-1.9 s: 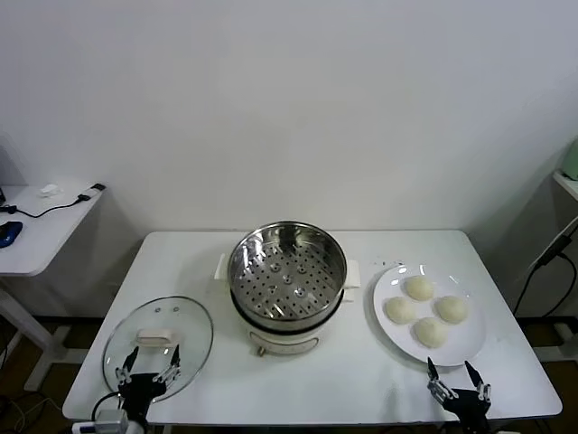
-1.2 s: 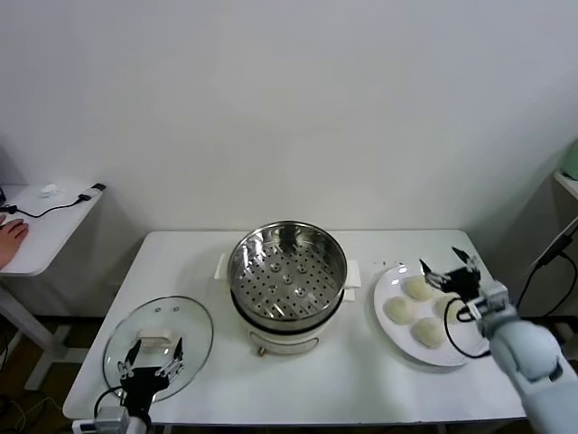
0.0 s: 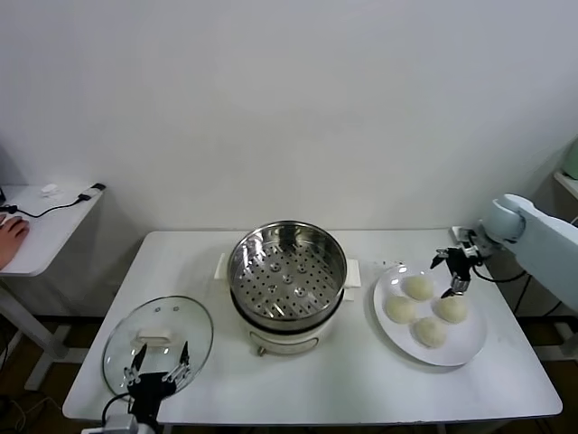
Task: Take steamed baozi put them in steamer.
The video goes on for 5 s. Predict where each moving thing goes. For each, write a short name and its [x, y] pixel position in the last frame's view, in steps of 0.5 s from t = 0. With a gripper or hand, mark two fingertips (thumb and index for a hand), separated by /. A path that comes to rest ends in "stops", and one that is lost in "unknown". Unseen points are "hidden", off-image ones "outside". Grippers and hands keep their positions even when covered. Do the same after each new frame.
white baozi: [419, 288] [419, 288] [417, 287] [414, 280] [374, 230] [306, 242] [298, 248] [289, 253] stops
robot's left gripper: [144, 346]/[184, 342] [141, 345]/[181, 342] [140, 342]/[180, 339] [139, 340]/[180, 337] [145, 337]/[185, 335] [145, 338]/[186, 335] [144, 338]/[185, 335] [142, 337]/[184, 334] [142, 333]/[184, 330] [138, 329]/[180, 326] [137, 331]/[179, 328]
robot's right gripper: [432, 267]/[440, 296] [425, 271]/[431, 299] [422, 273]/[426, 296] [417, 258]/[421, 277] [346, 208]/[361, 228] [289, 245]/[313, 255] [283, 248]/[306, 254] [276, 243]/[304, 252] [301, 210]/[331, 227] [394, 221]/[411, 251] [415, 279]/[425, 311]

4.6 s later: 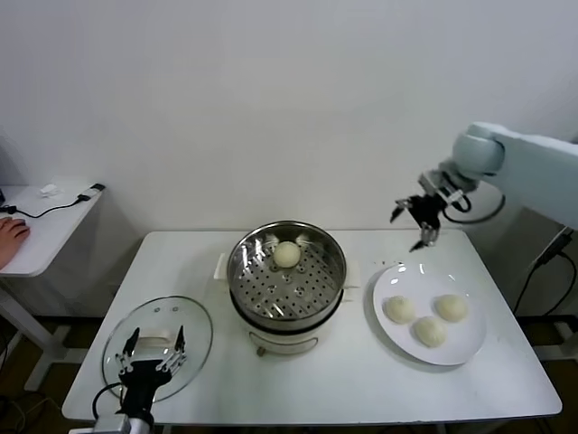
white baozi: [400, 309] [400, 309] [400, 309] [400, 309] [399, 293] [371, 250] [308, 233] [259, 266] [256, 274] stops
robot's right gripper: [402, 236]/[417, 267] [416, 284]/[424, 316] [409, 294]/[413, 325] [402, 296]/[405, 323] [405, 291]/[407, 312] [370, 214]/[372, 236] [291, 228]/[292, 251] [265, 257]/[265, 279] [261, 262]/[261, 287] [277, 230]/[280, 262] [385, 227]/[395, 259]

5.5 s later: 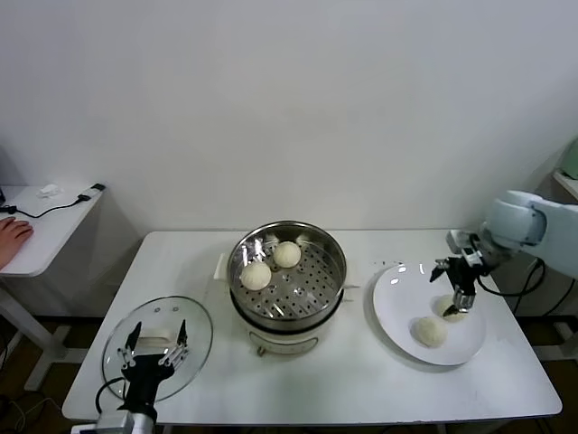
white baozi: [431, 332] [431, 332] [431, 332] [422, 302] [413, 271] [312, 240] [291, 295] [286, 309] stops
robot's right gripper: [437, 287]/[448, 321] [442, 310]/[452, 344] [432, 313]/[439, 345] [432, 315]/[437, 340] [402, 250]/[412, 274] [295, 236]/[320, 254] [279, 290]/[307, 296] [272, 306]/[302, 310] [278, 279]/[316, 288] [378, 226]/[405, 252] [438, 261]/[455, 291]

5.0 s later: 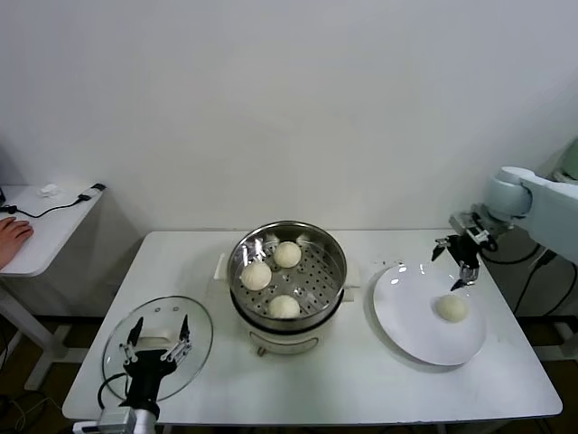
white baozi: [452, 308] [452, 308] [452, 308] [452, 307] [429, 263] [375, 259] [321, 256] [319, 274] stops
human hand: [14, 217]/[29, 222] [14, 217]/[29, 222] [14, 217]/[29, 222] [14, 217]/[29, 222] [14, 217]/[29, 222] [8, 233]/[20, 235] [3, 249]/[12, 248] outside outside outside outside
robot's left gripper: [140, 318]/[183, 316] [141, 321]/[184, 318] [143, 321]/[186, 318] [143, 321]/[185, 318] [144, 319]/[186, 317] [142, 316]/[185, 314] [141, 316]/[184, 314] [142, 316]/[185, 314] [140, 315]/[183, 313] [131, 313]/[175, 308] [128, 307]/[172, 304]
robot's right gripper: [438, 261]/[455, 291] [452, 282]/[462, 311] [456, 291]/[463, 319] [457, 295]/[462, 315] [428, 248]/[433, 268] [355, 220]/[360, 242] [325, 244]/[329, 266] [324, 261]/[327, 283] [317, 252]/[321, 284] [334, 180]/[322, 210] [406, 168]/[378, 187]

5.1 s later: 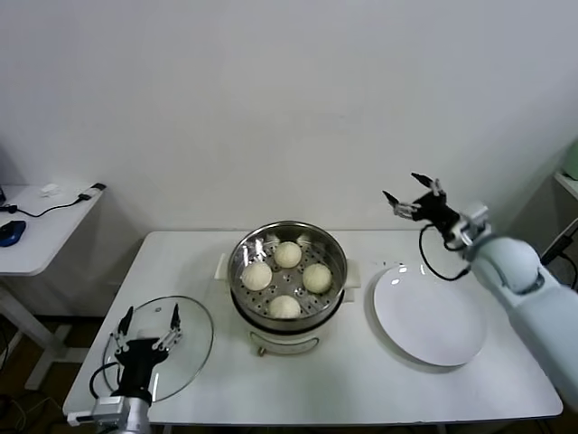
glass lid with white handle: [158, 349] [158, 349] [158, 349] [158, 349] [158, 349] [158, 349] [154, 345] [138, 317] [163, 280] [232, 268] [285, 267]
robot's left gripper: [129, 308]/[173, 305] [121, 311]/[166, 311] [115, 326]/[147, 338] [130, 333]/[148, 347] [138, 320]/[149, 336] [141, 320]/[148, 333] [142, 322]/[144, 325] [122, 298]/[124, 300] [130, 250]/[132, 252] [212, 237]/[214, 240] [271, 235]/[272, 238]
robot's right gripper: [417, 177]/[387, 194] [455, 286]/[422, 290] [459, 319]/[424, 319] [459, 333]/[424, 331] [464, 336]/[428, 334] [461, 337]/[425, 335] [463, 337]/[427, 335] [464, 338]/[428, 335] [465, 341]/[428, 339] [461, 343]/[424, 342] [463, 348]/[426, 346]

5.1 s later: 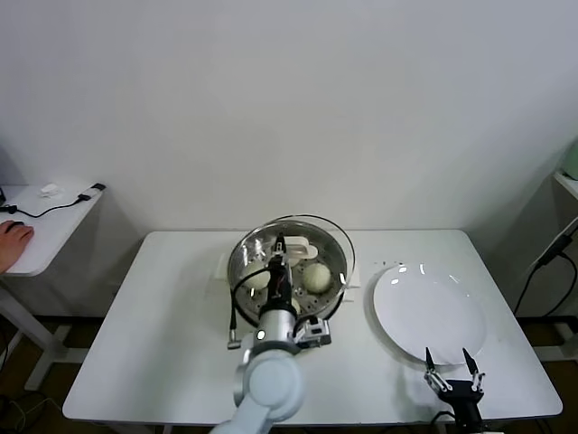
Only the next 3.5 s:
robot's left gripper: [277, 235]/[277, 238] [285, 238]/[285, 240] [278, 241]/[279, 244] [278, 244]/[279, 248] [280, 238]/[285, 257] [243, 243]/[271, 265] [164, 272]/[206, 277] [153, 297]/[192, 297]
robot's right gripper: [464, 348]/[427, 347] [467, 349]/[429, 346] [468, 349]/[431, 346] [465, 348]/[427, 345] [457, 347]/[420, 345] [459, 340]/[422, 337] stops

